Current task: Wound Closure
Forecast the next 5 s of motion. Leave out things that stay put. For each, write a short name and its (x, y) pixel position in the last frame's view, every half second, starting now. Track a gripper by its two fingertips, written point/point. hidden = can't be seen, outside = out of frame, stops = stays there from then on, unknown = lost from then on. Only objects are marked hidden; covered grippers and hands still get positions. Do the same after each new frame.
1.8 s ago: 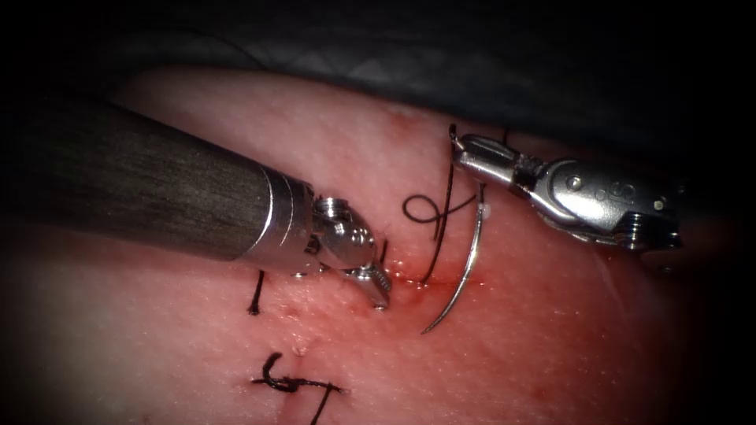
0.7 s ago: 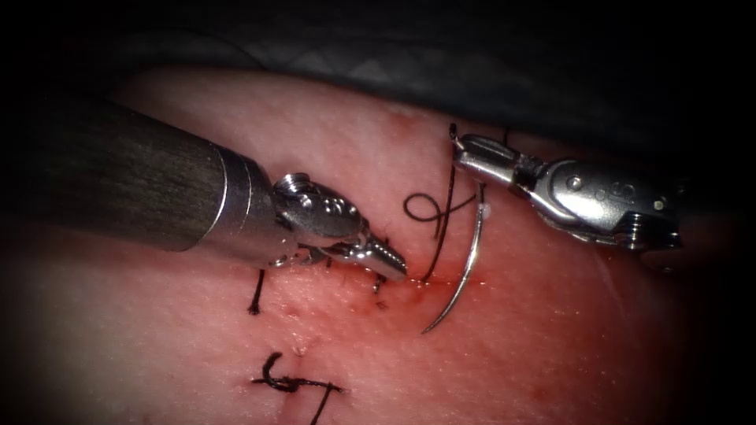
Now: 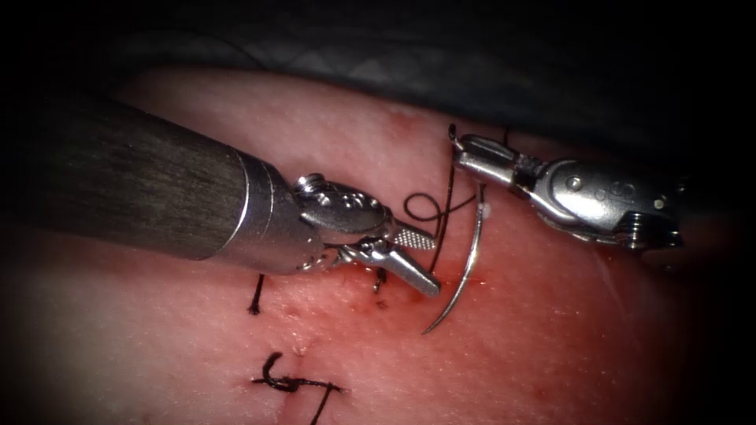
curved suture needle: (468, 236) (470, 230) (462, 226) (453, 223) (447, 213) (448, 202) (454, 201) (459, 203) (457, 199) (456, 203) (459, 206)
left gripper: (436, 292)/(433, 244) (453, 298)/(449, 246) (463, 301)/(460, 246) (469, 290)/(471, 262) (466, 264)/(470, 255) (465, 243)/(467, 234) (470, 233)/(470, 225) (476, 234)/(476, 224) (479, 230)/(478, 219) (484, 234)/(481, 222) (489, 240)/(478, 220)
right gripper: (455, 156)/(461, 141) (459, 148)/(468, 131) (457, 142)/(467, 125) (449, 139)/(460, 122) (454, 141)/(464, 123) (465, 174)/(487, 132) (467, 189)/(504, 134) (471, 166)/(492, 139) (466, 156)/(481, 139) (452, 158)/(482, 129) (452, 160)/(484, 130)

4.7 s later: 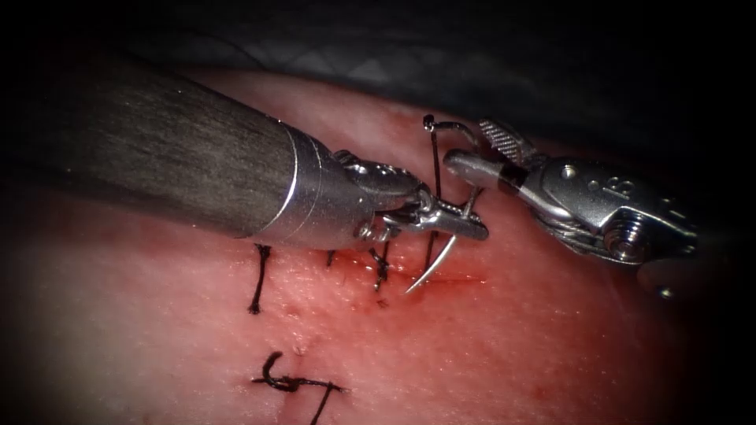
curved suture needle: (456, 205) (462, 206) (468, 207) (475, 207) (491, 194) (541, 152) (523, 162) (517, 164) (511, 174) (496, 194) (478, 222)
black suture thread: (454, 195) (456, 196) (458, 198) (462, 195) (463, 187) (480, 175) (483, 175) (482, 175) (479, 178) (469, 187) (459, 185)
left gripper: (486, 236)/(482, 224) (491, 242)/(476, 217) (496, 249)/(469, 211) (502, 280)/(468, 221) (484, 327)/(477, 272) (374, 388)/(409, 297) (428, 318)/(436, 293) (421, 295)/(425, 286) (418, 290)/(422, 282) (413, 285)/(417, 277) (404, 280)/(407, 272)
right gripper: (446, 159)/(483, 125) (456, 160)/(484, 133) (466, 161)/(485, 141) (477, 156)/(489, 143) (488, 135)/(499, 120) (528, 94)/(534, 81) (508, 111)/(514, 95) (502, 114)/(507, 97) (496, 123)/(503, 106) (481, 141)/(487, 125) (464, 169)/(470, 149)

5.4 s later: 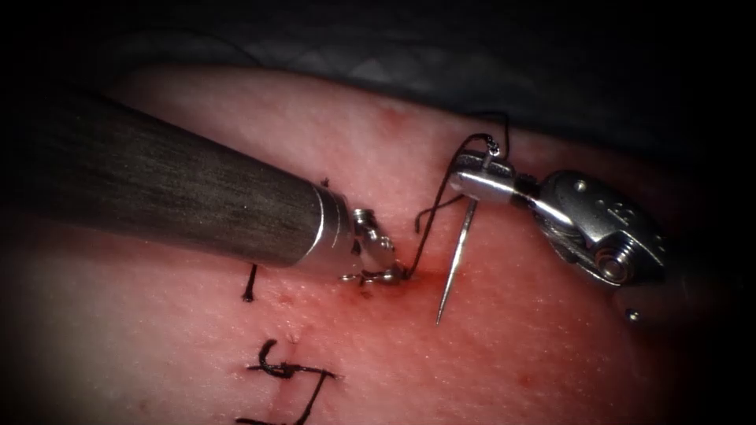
curved suture needle: (467, 233) (469, 236) (444, 224) (420, 221) (398, 222) (387, 238) (384, 239) (406, 241) (411, 238) (419, 227) (419, 217)
black suture thread: (455, 185) (451, 189) (446, 182) (443, 168) (439, 158) (439, 162) (440, 158) (462, 158) (465, 152) (475, 151) (492, 172)
left gripper: (399, 280)/(405, 272) (393, 287)/(405, 260) (377, 294)/(403, 262) (374, 292)/(400, 260) (370, 290)/(397, 259) (365, 287)/(392, 257) (359, 285)/(380, 248) (363, 309)/(364, 244) (390, 309)/(392, 295) (399, 334)/(403, 321) (399, 341)/(404, 328)
right gripper: (451, 178)/(458, 157) (452, 184)/(457, 165) (428, 166)/(432, 149) (401, 166)/(407, 147) (378, 175)/(384, 153) (369, 207)/(373, 185) (370, 206)/(374, 185) (397, 216)/(400, 196) (399, 208)/(403, 189) (404, 189)/(409, 172) (409, 170)/(413, 155)

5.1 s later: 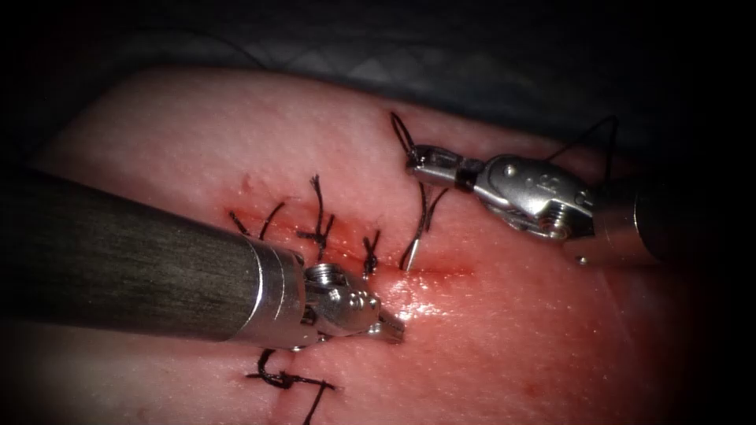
curved suture needle: (419, 215) (422, 227) (418, 231) (411, 236) (404, 247) (411, 251) (407, 260) (403, 269) (398, 279) (391, 297) (383, 315)
black suture thread: (495, 176) (496, 181) (494, 182) (490, 184) (478, 190) (484, 191) (486, 204) (486, 216) (484, 230) (481, 234) (478, 238)
left gripper: (399, 342)/(404, 329) (379, 344)/(384, 331) (383, 349)/(387, 338) (384, 355)/(389, 344) (383, 358)/(387, 346) (382, 360)/(386, 348) (380, 364)/(384, 352) (378, 369)/(382, 357) (376, 375)/(380, 362) (373, 377)/(378, 365) (370, 378)/(375, 367)
right gripper: (410, 166)/(413, 151) (406, 181)/(410, 165) (400, 183)/(405, 168) (392, 182)/(398, 165) (377, 194)/(382, 176) (391, 202)/(395, 187) (386, 212)/(391, 196) (381, 224)/(387, 210) (379, 246)/(386, 236) (371, 268)/(378, 258) (363, 290)/(371, 280)

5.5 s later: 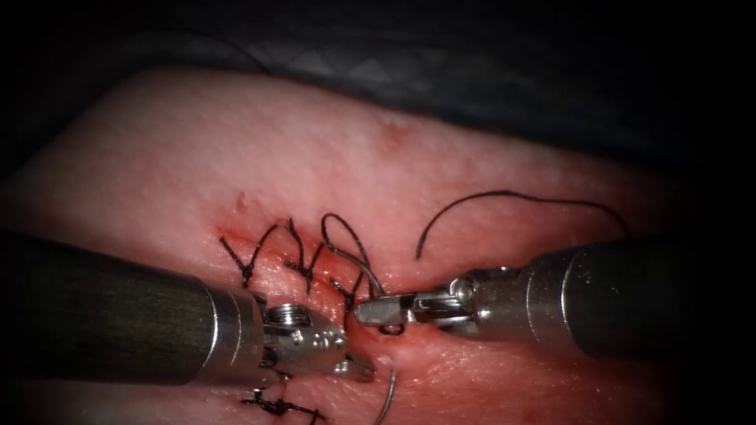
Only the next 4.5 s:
curved suture needle: (376, 333) (377, 332) (384, 324) (391, 307) (397, 288) (403, 268) (405, 269) (406, 280) (396, 327) (396, 327)
black suture thread: (475, 242) (475, 242) (483, 242) (485, 237) (484, 231) (483, 224) (484, 225) (486, 230) stops
left gripper: (367, 379)/(372, 369) (370, 377)/(375, 366) (374, 368)/(363, 338) (374, 363)/(366, 335) (374, 360)/(372, 338) (374, 356)/(379, 342) (375, 357)/(381, 344) (378, 360)/(383, 347) stops
right gripper: (356, 312)/(363, 302) (359, 312)/(365, 302) (362, 309)/(369, 297) (368, 282)/(378, 267) (375, 249)/(387, 230) (381, 217)/(397, 194) (374, 218)/(391, 196) (383, 230)/(389, 221) (365, 275)/(372, 266) (364, 275)/(371, 266)

